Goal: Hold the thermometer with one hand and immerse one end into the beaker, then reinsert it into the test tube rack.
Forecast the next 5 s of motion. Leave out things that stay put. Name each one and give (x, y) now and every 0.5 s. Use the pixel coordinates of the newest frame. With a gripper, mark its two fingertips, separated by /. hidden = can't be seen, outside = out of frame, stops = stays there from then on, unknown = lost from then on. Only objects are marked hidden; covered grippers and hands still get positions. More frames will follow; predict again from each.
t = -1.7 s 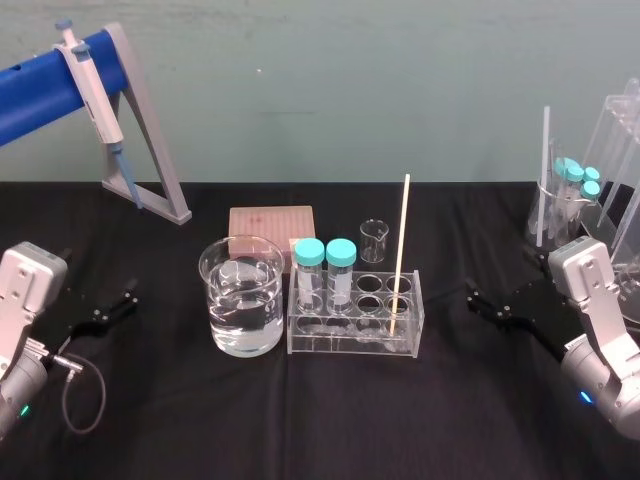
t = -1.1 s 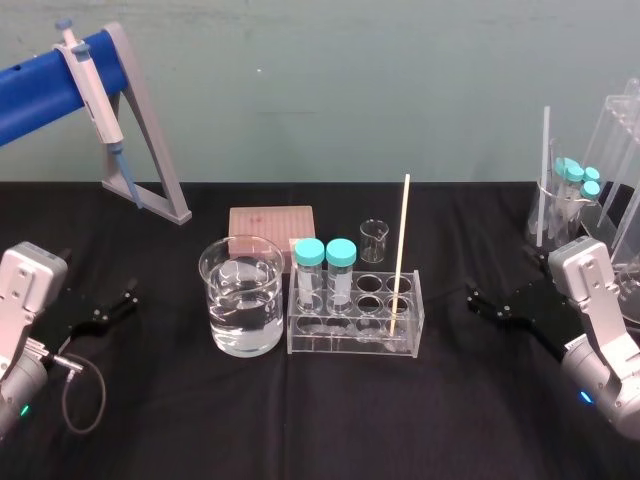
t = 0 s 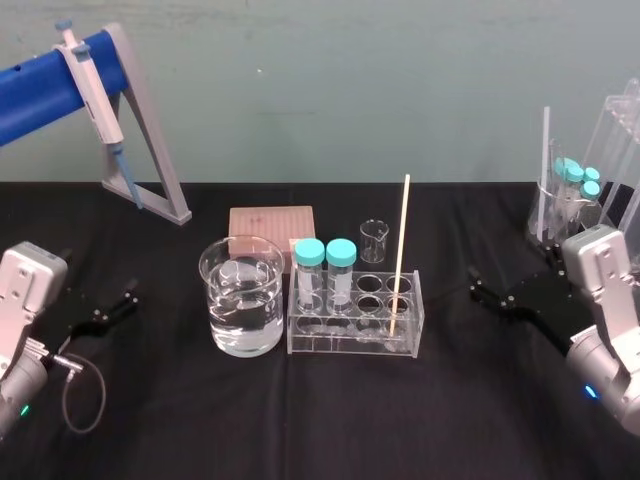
thin wooden stick thermometer: (400, 254) (400, 254) (400, 254) (400, 254) (400, 254) (400, 254) (400, 254) (398, 253) (399, 248) (405, 231) (373, 192)
robot's right gripper: (468, 266)/(524, 239) (464, 238)/(516, 228) (436, 225)/(474, 228) (402, 220)/(439, 221) (375, 217)/(411, 217) (363, 213)/(397, 214) (371, 211)/(389, 211) (384, 211)/(387, 211) (385, 207)/(388, 206) (390, 189)/(394, 189) (393, 149)/(396, 148)

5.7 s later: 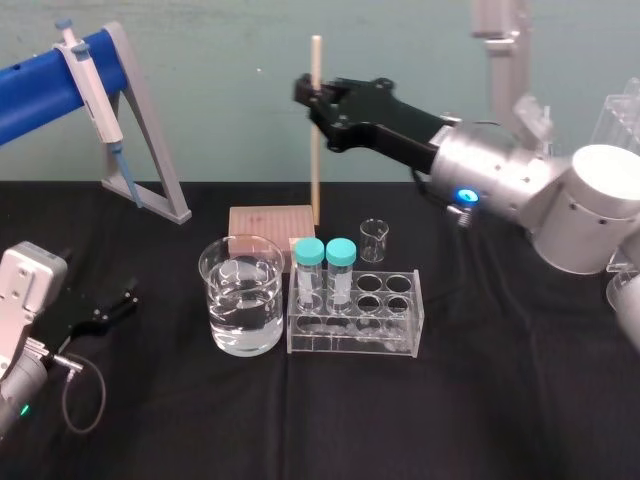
thin wooden stick thermometer: (316, 131) (238, 165) (227, 202) (235, 218) (239, 235) stops
robot's right gripper: (289, 85)/(293, 83) (203, 125)/(207, 122) (200, 159)/(204, 157) (211, 176)/(214, 174) (214, 193)/(217, 190) stops

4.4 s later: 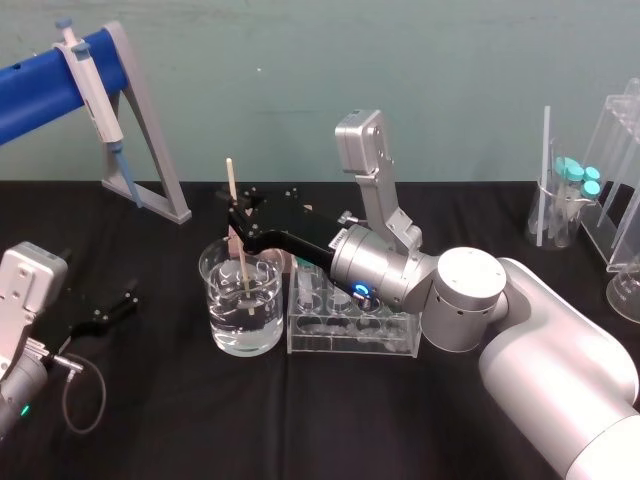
thin wooden stick thermometer: (240, 236) (240, 236) (240, 236) (240, 236) (240, 236) (240, 236) (242, 222) (244, 205) (247, 188) (292, 112) (413, 126)
robot's right gripper: (215, 194)/(218, 192) (215, 194)/(218, 192) (215, 194)/(218, 192) (215, 194)/(218, 192) (215, 194)/(218, 192) (215, 194)/(218, 192) (215, 194)/(218, 192) (215, 193)/(218, 191) (221, 155)/(225, 152) (274, 63)/(278, 60) (401, 77)/(405, 75)

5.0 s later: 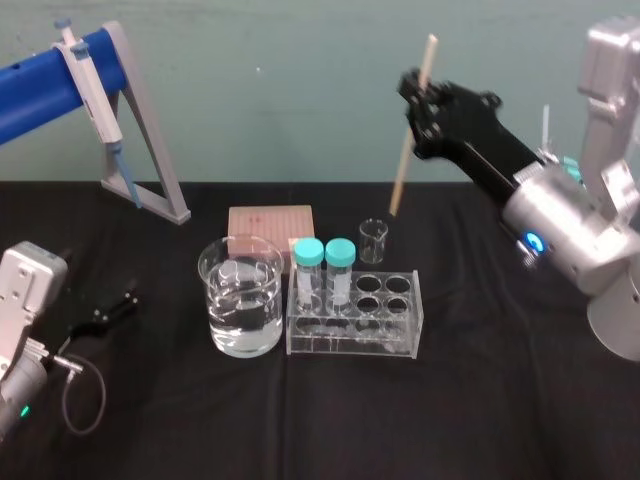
thin wooden stick thermometer: (413, 126) (427, 179) (424, 186) (420, 193) (417, 200) (409, 208) (403, 218) (401, 227) (401, 234) (401, 242) (398, 250)
robot's right gripper: (401, 77)/(405, 75) (418, 132)/(422, 130) (408, 143)/(413, 142) (406, 159)/(410, 158) (405, 156)/(409, 154) (398, 163)/(402, 161) (390, 174)/(394, 173) (386, 186)/(390, 184) (384, 198)/(387, 196) (383, 207)/(387, 206) (375, 208)/(399, 198)

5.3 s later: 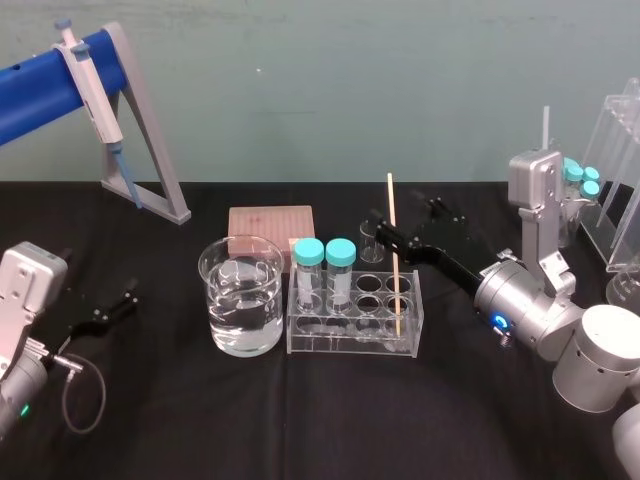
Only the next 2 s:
robot's right gripper: (369, 210)/(407, 194) (411, 201)/(468, 185) (450, 236)/(508, 228) (447, 232)/(505, 224) (446, 231)/(504, 223)

